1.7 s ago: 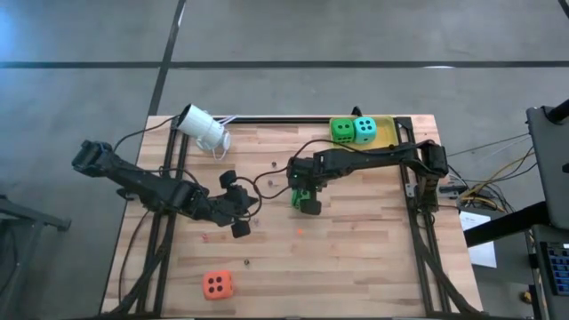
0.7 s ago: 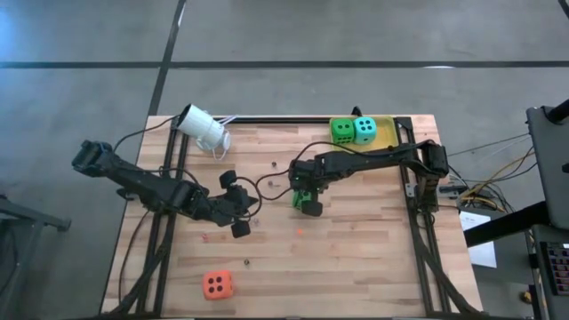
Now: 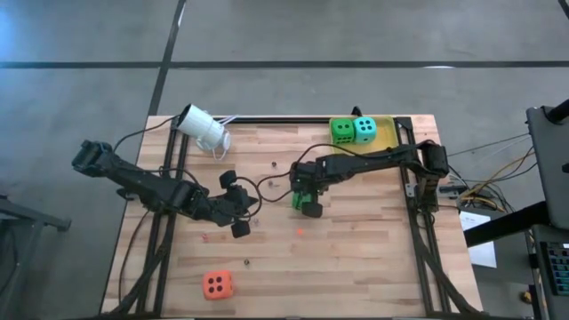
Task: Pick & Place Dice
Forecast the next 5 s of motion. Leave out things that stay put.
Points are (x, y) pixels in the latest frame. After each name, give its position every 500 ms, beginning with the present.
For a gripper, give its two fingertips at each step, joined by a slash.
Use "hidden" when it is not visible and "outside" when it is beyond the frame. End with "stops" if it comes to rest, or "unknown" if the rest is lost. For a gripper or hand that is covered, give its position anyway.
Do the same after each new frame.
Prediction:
green foam die: (303, 197) (302, 198) (303, 194) (318, 172) (340, 150) (360, 134) (379, 119) (380, 117) (382, 119) (382, 123) (380, 124)
robot's right gripper: (304, 208)/(305, 187) (302, 208)/(302, 189) (301, 206)/(302, 188) (316, 181)/(321, 162) (346, 142)/(361, 129) (371, 128)/(389, 120) (380, 120)/(399, 116) (379, 116)/(398, 113) (374, 121)/(392, 117) (371, 123)/(388, 119) (369, 126)/(389, 121)

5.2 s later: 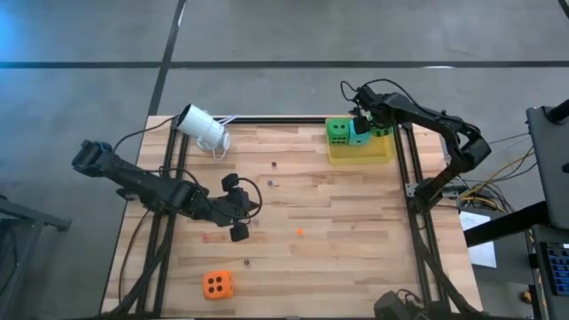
robot's left gripper: (259, 205)/(259, 206) (260, 197)/(260, 198) stops

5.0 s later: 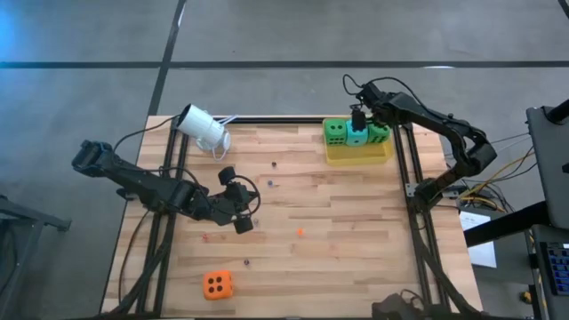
robot's left gripper: (259, 193)/(259, 194) (259, 193)/(259, 194) (259, 193)/(259, 194) (259, 193)/(259, 194) (259, 193)/(259, 194) (260, 193)/(260, 193) (243, 238)/(243, 239) (215, 271)/(215, 272) (199, 285)/(199, 285) (204, 300)/(204, 301) (205, 308)/(205, 309)
robot's right gripper: (364, 123)/(386, 121) (358, 129)/(378, 128) (359, 122)/(379, 121) (358, 123)/(379, 119) (341, 157)/(356, 140) (336, 189)/(345, 167) (337, 196)/(344, 172) stops

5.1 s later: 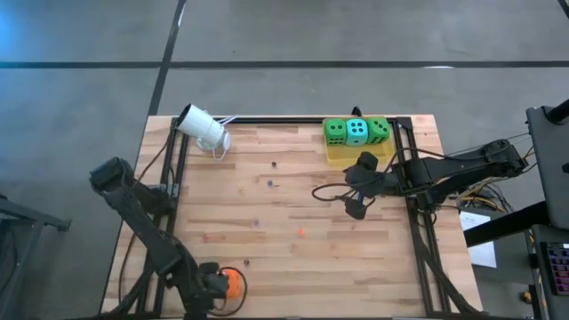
orange foam die: (225, 284) (225, 285) (229, 254) (245, 245) (262, 236) (276, 228) (283, 225) (283, 225) (283, 224) (286, 216) (286, 196)
robot's left gripper: (215, 309)/(215, 309) (219, 306)/(219, 306) (219, 275)/(219, 276) (224, 241)/(224, 242) (241, 232)/(241, 233) (264, 229)/(264, 230) (266, 229)/(266, 229) (272, 251)/(271, 251) (276, 244)/(276, 245) (284, 227)/(284, 228) (286, 204)/(286, 204)

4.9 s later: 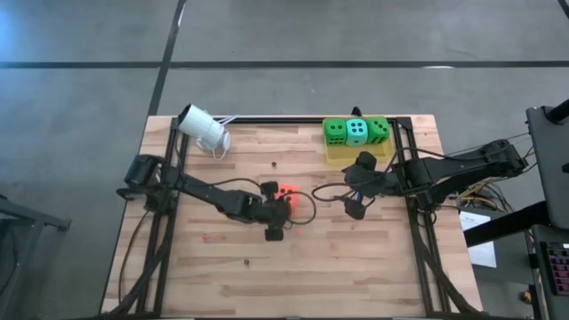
orange foam die: (286, 198) (285, 192) (286, 192) (290, 190) (298, 191) (305, 192) (309, 192) stops
robot's left gripper: (286, 208)/(286, 208) (278, 204)/(278, 205) (268, 193)/(268, 193) (288, 197)/(288, 197) (296, 199)/(296, 200) (273, 191)/(273, 192) (250, 189)/(250, 190) (244, 190)/(244, 190) stops
robot's right gripper: (335, 196)/(342, 173) (335, 196)/(342, 173) (336, 197)/(341, 172) (336, 197)/(340, 172) (336, 197)/(340, 172) (330, 196)/(336, 171) (307, 190)/(320, 174) (295, 198)/(311, 182) (296, 198)/(312, 182) (298, 195)/(314, 180) (305, 195)/(321, 180)

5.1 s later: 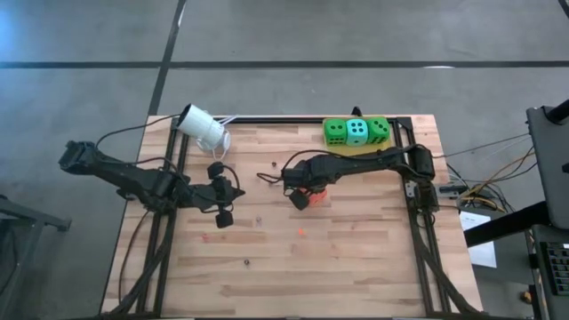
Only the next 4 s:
orange foam die: (312, 191) (312, 189) (312, 188) (312, 188) (315, 176) (337, 164) (363, 151) (379, 146) (380, 149)
robot's right gripper: (306, 195)/(322, 180) (305, 194)/(321, 179) (305, 195)/(319, 179) (305, 193)/(317, 180) (304, 185)/(315, 171) (337, 154)/(355, 145) (370, 142)/(389, 138) (372, 145)/(390, 141) (368, 151)/(388, 148)

